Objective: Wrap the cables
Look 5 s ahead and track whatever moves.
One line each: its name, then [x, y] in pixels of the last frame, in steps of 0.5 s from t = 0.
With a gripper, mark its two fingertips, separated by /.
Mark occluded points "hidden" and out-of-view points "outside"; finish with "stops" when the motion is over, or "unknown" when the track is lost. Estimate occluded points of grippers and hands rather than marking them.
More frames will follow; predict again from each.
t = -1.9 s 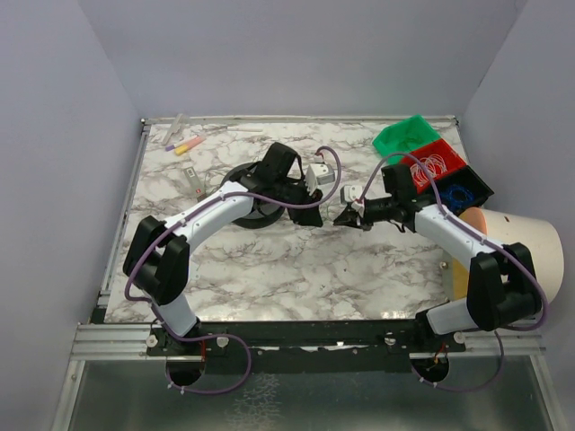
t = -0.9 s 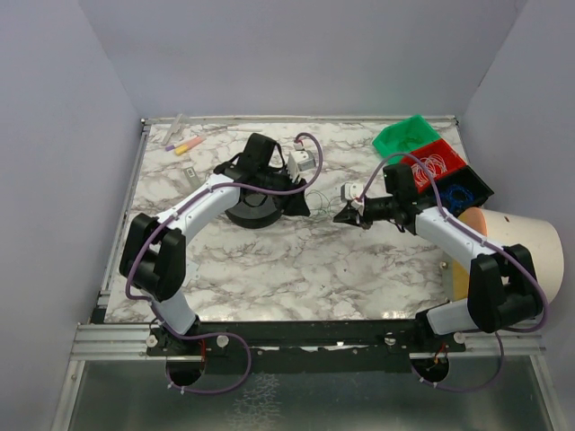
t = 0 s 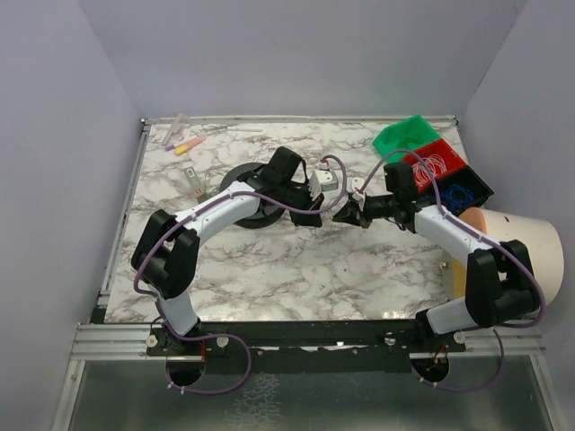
thin green wire: [329, 218] [329, 218] [330, 217] [333, 218] [334, 218] [340, 214] [347, 208] [345, 206] [343, 203] [342, 203] [333, 198]
robot's left gripper: [321, 224]/[321, 224] [321, 224]/[321, 224] [318, 221]/[318, 221] [318, 221]/[318, 221] [320, 222]/[320, 222] [315, 208]/[325, 232] [328, 194]/[337, 204] [333, 194]/[339, 198] [333, 188]/[337, 190] [337, 190]/[337, 190] [321, 180]/[321, 180]
robot's right gripper: [333, 218]/[333, 218] [332, 218]/[332, 209] [345, 216]/[345, 204] [339, 210]/[339, 206] [334, 214]/[334, 214] [334, 213]/[334, 213] [339, 192]/[339, 192] stops

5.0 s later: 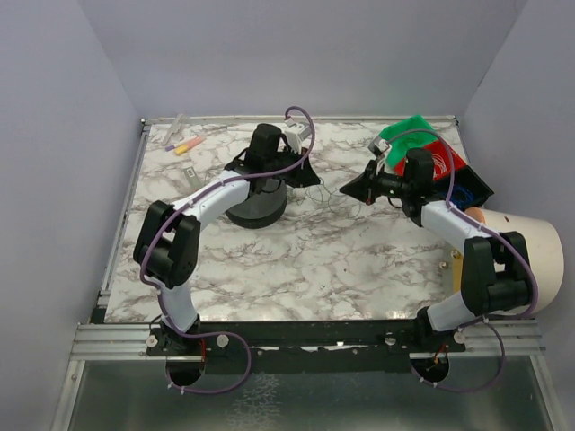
thin green wire: [333, 198] [338, 202] [334, 203] [334, 203] [335, 204] [336, 204] [338, 205] [339, 207] [341, 210] [343, 211] [344, 213]
robot's left gripper: [321, 181]/[321, 181] [332, 191]/[332, 191] [332, 193]/[332, 193] [331, 194]/[331, 194] [332, 196]/[332, 196] [333, 198]/[333, 198] stops
robot's right gripper: [340, 189]/[340, 189] [337, 194]/[338, 192] [333, 202]/[334, 200] [334, 199]/[334, 198] [332, 209]/[332, 207] [338, 215]/[338, 208] [338, 213]/[337, 206] [338, 212]/[338, 207] [342, 203]/[343, 198] [334, 210]/[334, 203] [334, 212]/[335, 205]

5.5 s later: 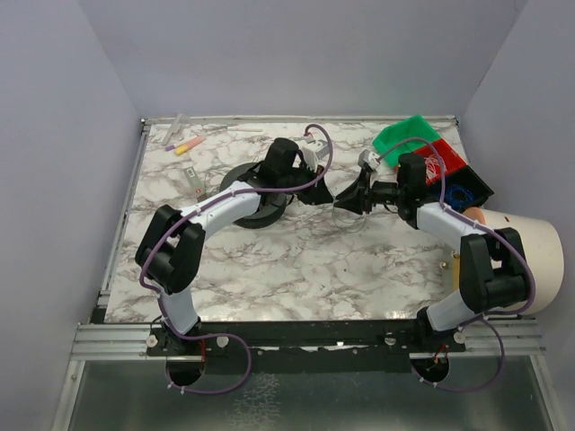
thin green wire: [346, 215] [346, 215] [348, 215] [348, 215] [348, 215] [349, 215] [347, 211] [346, 211] [345, 210] [341, 206] [335, 201]

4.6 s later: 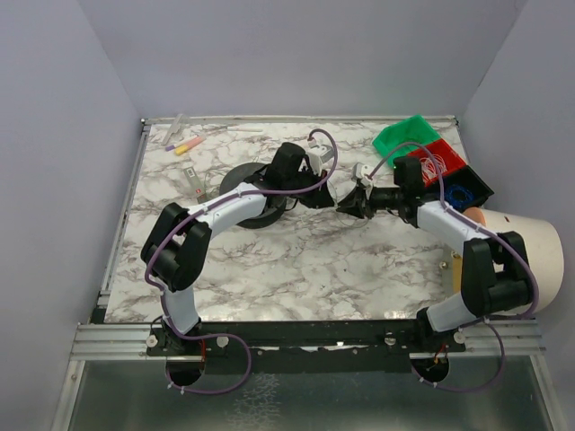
thin green wire: [341, 206] [334, 200] [332, 198] [335, 200] [341, 203] [333, 200] [330, 198] [330, 198] [330, 198] [330, 199] [333, 208]
robot's left gripper: [334, 203]/[334, 203] [331, 198]/[331, 198] [329, 199]/[329, 199] [329, 198]/[329, 198] [329, 197]/[329, 197] [327, 195]/[327, 195] [326, 194]/[326, 194] [325, 194]/[325, 194] [326, 194]/[326, 194] [327, 194]/[327, 194] [332, 200]/[332, 200]
robot's right gripper: [337, 209]/[338, 205] [338, 211]/[339, 207] [338, 211]/[338, 211] [337, 201]/[337, 201] [339, 199]/[340, 193] [339, 214]/[341, 205] [337, 206]/[340, 196] [334, 208]/[337, 196] [335, 209]/[338, 201] [333, 202]/[333, 202] [329, 197]/[329, 197]

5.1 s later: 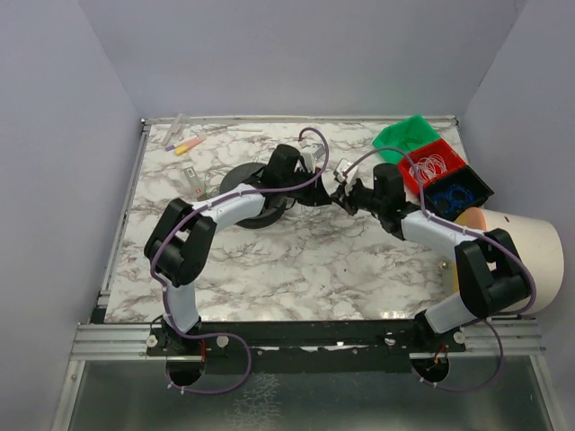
thin green wire: [334, 210] [338, 213] [342, 217] [346, 220] [349, 222] [348, 225] [344, 227] [332, 230] stops
robot's left gripper: [332, 201]/[332, 201] [331, 202]/[331, 202] [336, 209]/[336, 209] [341, 216]/[341, 216] [342, 220]/[342, 220] stops
robot's right gripper: [329, 196]/[329, 196] [344, 192]/[347, 184] [345, 213]/[345, 206] [342, 216]/[342, 211] [347, 209]/[346, 204] [343, 219]/[342, 214] [340, 218]/[339, 215] [335, 221]/[335, 218] [332, 216]/[332, 214] [343, 210]/[342, 203] [343, 219]/[340, 209]

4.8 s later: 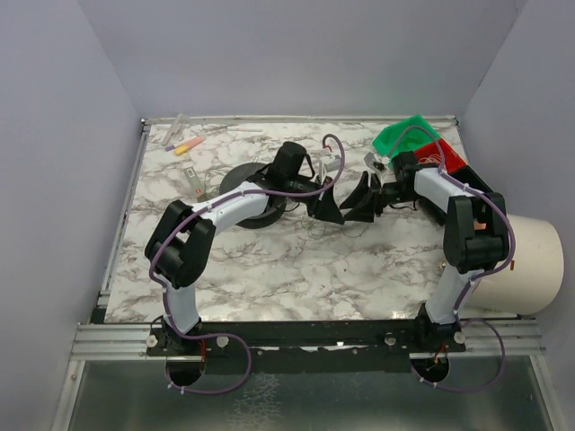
thin green wire: [334, 227] [334, 226] [332, 226] [330, 230] [328, 231] [327, 224] [333, 233] [342, 241] [350, 249] [347, 255] [343, 259]
robot's left gripper: [346, 221]/[346, 221] [345, 221]/[345, 221] [346, 223]/[346, 223] [349, 226]/[349, 226] [347, 225]/[347, 225] [345, 201]/[345, 201] [332, 149]/[332, 149] [312, 173]/[325, 188] [324, 213]/[329, 241] [320, 228]/[324, 254] [323, 240]/[326, 256]
robot's right gripper: [343, 217]/[340, 208] [343, 220]/[339, 209] [340, 224]/[334, 211] [336, 224]/[330, 213] [331, 218]/[335, 209] [331, 210]/[336, 203] [331, 211]/[337, 204] [333, 212]/[339, 204] [372, 197]/[380, 176] [361, 253]/[359, 227] [350, 261]/[347, 238]

